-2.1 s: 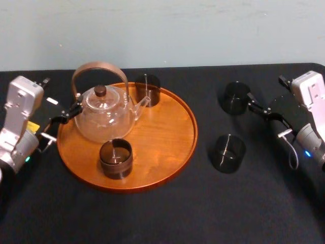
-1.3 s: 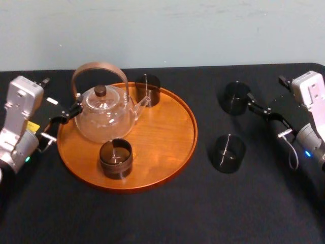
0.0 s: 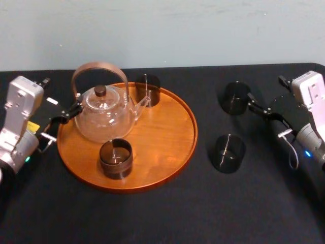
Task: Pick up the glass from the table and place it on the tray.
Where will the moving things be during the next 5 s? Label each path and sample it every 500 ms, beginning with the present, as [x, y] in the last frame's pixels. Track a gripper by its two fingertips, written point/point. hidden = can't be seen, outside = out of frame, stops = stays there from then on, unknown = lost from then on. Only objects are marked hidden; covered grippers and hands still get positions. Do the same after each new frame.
robot's right gripper: [251, 96]/[280, 81] [251, 107]/[280, 91] [242, 125]/[269, 107] [230, 137]/[257, 118] [220, 148]/[245, 128] [222, 154]/[247, 134] [219, 163]/[243, 144] [218, 165]/[242, 146] [218, 166]/[241, 148] [213, 164]/[236, 147] [208, 160]/[231, 143]

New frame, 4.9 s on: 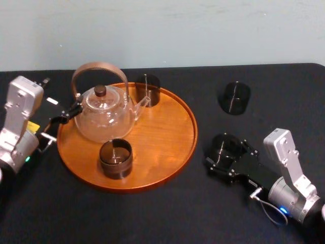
smoky glass cup: [225, 152] [224, 152] [223, 151] [215, 141] [197, 128] [177, 126] [167, 134] [160, 142] [156, 146] [154, 149] [155, 149]
robot's right gripper: [209, 161]/[231, 143] [208, 160]/[230, 143] [209, 159]/[229, 143] [201, 150]/[222, 133] [182, 137]/[202, 119] [163, 137]/[182, 117] [153, 144]/[171, 124] [147, 152]/[165, 132] [143, 157]/[160, 137] [142, 159]/[159, 138] [141, 160]/[160, 137]

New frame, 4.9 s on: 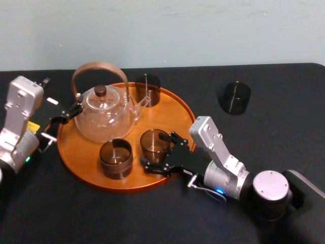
robot's right gripper: [142, 159]/[159, 138] [144, 161]/[162, 138] [153, 165]/[172, 143] [182, 159]/[203, 139] [213, 144]/[236, 128] [227, 134]/[251, 121] [235, 119]/[259, 108] [236, 114]/[260, 104] [229, 110]/[252, 100] [224, 106]/[247, 96] [221, 103]/[244, 93]

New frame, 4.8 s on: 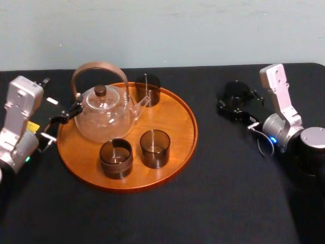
smoky glass cup: [235, 97] [234, 97] [234, 97] [224, 96] [206, 96] [193, 95] [183, 96] [175, 102] [170, 108] [167, 110] [166, 111]
robot's right gripper: [221, 104]/[244, 94] [221, 103]/[244, 93] [222, 103]/[242, 94] [211, 104]/[231, 92] [193, 106]/[212, 92] [180, 104]/[199, 90] [170, 106]/[189, 92] [162, 112]/[180, 97] [158, 117]/[176, 102] [155, 122]/[172, 106] [154, 122]/[171, 107]

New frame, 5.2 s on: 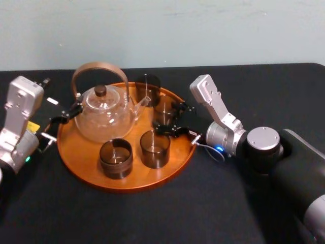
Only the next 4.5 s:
robot's right gripper: [154, 124]/[172, 107] [158, 126]/[176, 109] [167, 129]/[186, 111] [170, 132]/[189, 114] [174, 131]/[194, 112] [193, 125]/[214, 107] [209, 112]/[232, 97] [223, 106]/[247, 93] [226, 106]/[250, 93] [226, 106]/[250, 93]

